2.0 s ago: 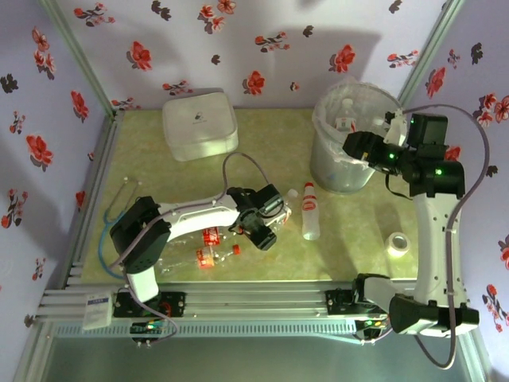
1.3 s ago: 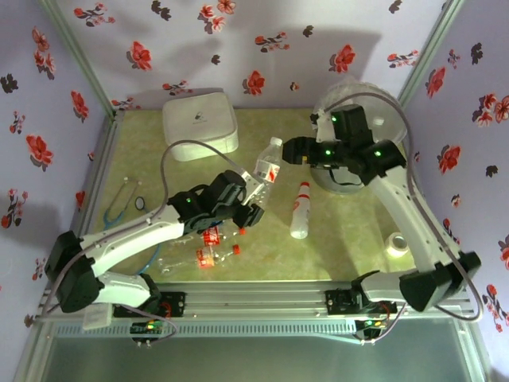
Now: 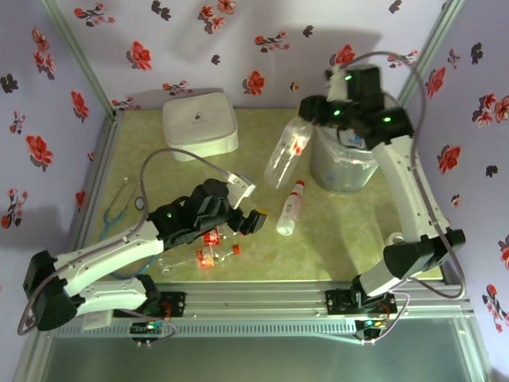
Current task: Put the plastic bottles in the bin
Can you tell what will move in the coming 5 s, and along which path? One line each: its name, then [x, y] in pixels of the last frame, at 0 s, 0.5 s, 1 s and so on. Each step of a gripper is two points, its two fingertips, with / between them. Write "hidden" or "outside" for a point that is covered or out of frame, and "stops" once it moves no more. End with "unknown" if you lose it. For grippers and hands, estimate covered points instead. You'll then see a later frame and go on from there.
clear bottle with white cap and red-white label: [289, 149] [356, 89] [349, 115] [346, 135] [340, 143] stops
whitish bottle with red cap: [291, 208] [294, 210] [291, 208] [288, 208] [286, 207] [287, 208] [289, 208] [289, 208] [289, 208] [277, 193] [265, 178]
grey bin with plastic liner: [355, 137] [355, 137] [354, 138] [352, 142] [349, 150] stops
robot's left gripper: [242, 193]/[265, 212] [233, 196]/[257, 213] [227, 196]/[252, 211] [229, 198]/[253, 213] [229, 199]/[254, 214] [230, 199]/[255, 214] [249, 204]/[272, 221] [268, 211]/[290, 228] [272, 216]/[291, 230] [271, 215]/[285, 224] [257, 192]/[270, 198]
robot's right gripper: [300, 109]/[308, 111] [387, 50]/[396, 55] [363, 83]/[372, 86] [350, 103]/[358, 105] [336, 120]/[343, 121] [340, 115]/[355, 119] [350, 118]/[373, 125] [344, 143]/[372, 153] [343, 155]/[371, 165] [337, 150]/[362, 160] [331, 153]/[352, 162]

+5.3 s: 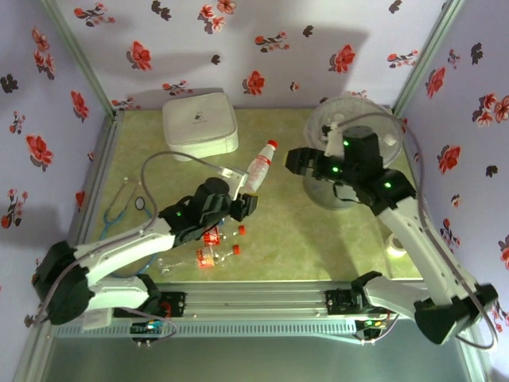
clear bottle with white cap and red-white label: [340, 146] [340, 146] hidden hidden hidden [343, 147] [348, 152] [352, 157] stops
whitish bottle with red cap: [258, 169] [255, 176] [260, 167] [279, 156] [319, 139] [338, 133] [331, 143] [329, 148] [332, 147] [336, 145] [338, 143]
robot's left gripper: [243, 189]/[256, 195] [245, 189]/[256, 197] [248, 187]/[260, 195] [238, 184]/[261, 198] [229, 187]/[253, 198] [225, 191]/[250, 201] [225, 193]/[250, 203] [225, 194]/[250, 204] [223, 196]/[248, 205] [212, 197]/[239, 205] [193, 211]/[222, 219]
robot's right gripper: [288, 157]/[307, 161] [261, 144]/[279, 151] [267, 142]/[273, 145] [306, 94]/[313, 96] [377, 79]/[386, 82] [348, 102]/[357, 105] [335, 115]/[342, 118] [331, 128]/[338, 131] [337, 119]/[359, 126] [341, 114]/[365, 122] [328, 145]/[348, 152]

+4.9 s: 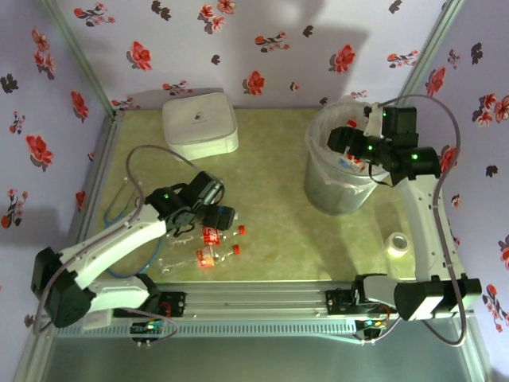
clear bottle with blue label: [204, 214] [204, 214] [204, 214] [209, 202] [213, 190] [220, 178] [237, 167] [252, 158] [251, 155] [268, 131] [333, 104]
robot's left gripper: [198, 207]/[227, 215] [169, 230]/[200, 233] [172, 216]/[200, 209] [183, 223]/[199, 205] [199, 214]/[211, 198] [211, 178]/[220, 167] [231, 152]/[236, 145] [250, 155]/[252, 152] [245, 155]/[247, 150] [208, 154]/[213, 145] [202, 172]/[214, 161]
robot's right gripper: [331, 138]/[352, 145] [327, 150]/[347, 156] [322, 152]/[342, 157] [324, 151]/[345, 154] [324, 152]/[345, 155] [323, 152]/[344, 153] [269, 161]/[285, 157] [250, 159]/[261, 162] [247, 159]/[251, 162] [266, 131]/[270, 133] [338, 107]/[347, 110]

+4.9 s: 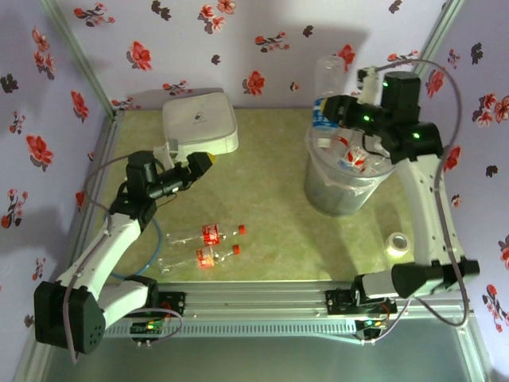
clear bottle with blue label: [327, 100] [371, 128] [377, 141] [372, 154] [370, 159] [369, 161] [369, 161] [369, 161] hidden hidden hidden
clear bottle with orange label: [199, 259] [199, 259] [199, 259] [199, 259] [199, 259] [199, 259] [199, 259] [199, 259] [212, 235] [226, 211] [239, 187]
clear cola bottle with red label: [206, 235] [206, 235] [206, 235] [206, 235] [206, 235] [206, 235] [206, 235] [206, 235] [205, 228] [204, 222] [203, 216]
robot's left gripper: [203, 170]/[214, 158] [199, 180]/[213, 168] [188, 183]/[207, 173] [183, 191]/[206, 183] [184, 198]/[208, 192] [179, 213]/[207, 212] [189, 248]/[217, 258] [183, 256]/[211, 268] [196, 254]/[216, 264] [215, 230]/[232, 238] [237, 186]/[250, 191]
robot's right gripper: [324, 105]/[332, 108] [373, 131]/[384, 135] [371, 140]/[391, 147] [384, 117]/[399, 122] [369, 146]/[374, 148] [366, 122]/[385, 130] [352, 127]/[370, 135] [350, 129]/[369, 137] [350, 130]/[369, 138] [343, 134]/[361, 140] [288, 154]/[298, 153]

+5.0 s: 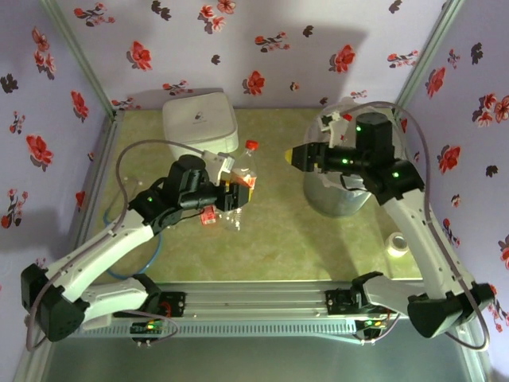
clear bottle with orange label: [239, 187] [255, 182] [257, 179] [268, 163] [330, 121] [359, 127] [356, 139] [351, 146] stops
clear cola bottle with red label: [203, 216] [204, 221] [205, 228] [205, 235] [207, 240] [206, 239] [205, 235] stops
robot's left gripper: [238, 186]/[251, 191] [255, 181]/[266, 186] [255, 180]/[266, 185] [245, 176]/[263, 183] [216, 201]/[241, 207] [200, 228]/[227, 236] [197, 229]/[224, 239] [196, 227]/[223, 237] [194, 217]/[221, 229] [180, 225]/[210, 218] [186, 236]/[197, 209]
robot's right gripper: [287, 154]/[297, 153] [260, 157]/[271, 156] [261, 153]/[266, 152] [272, 138]/[278, 138] [361, 83]/[369, 86] [384, 97]/[391, 100] [367, 127]/[372, 129] [357, 122]/[364, 126] [367, 118]/[385, 126] [364, 129]/[383, 137] [358, 130]/[377, 138]

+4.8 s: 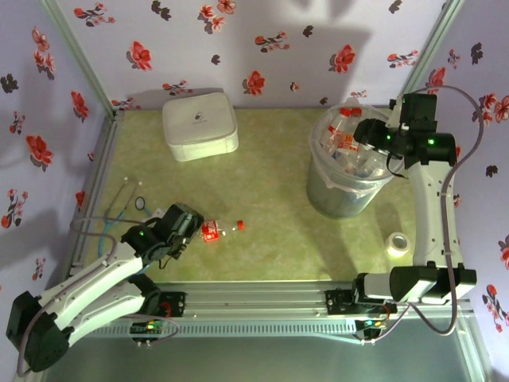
clear cola bottle with red label: [205, 232] [205, 232] [205, 230] [202, 217] [212, 193] [241, 175] [255, 164] [295, 126] [316, 126] [333, 136] [337, 138]
robot's left gripper: [182, 241]/[197, 219] [189, 238]/[198, 211] [187, 242]/[196, 218] [182, 219]/[188, 207] [194, 180]/[202, 173] [233, 158]/[238, 155] [238, 156]/[241, 154] [227, 160]/[237, 152] [219, 163]/[230, 155] [218, 168]/[229, 159] [218, 169]/[229, 161]
robot's right gripper: [360, 133]/[378, 141] [357, 131]/[375, 139] [355, 133]/[373, 141] [345, 133]/[362, 139] [288, 155]/[302, 154] [255, 177]/[270, 172] [247, 178]/[256, 176] [281, 141]/[288, 141] [356, 106]/[369, 108] [334, 139]/[345, 141] [337, 137]/[356, 141]

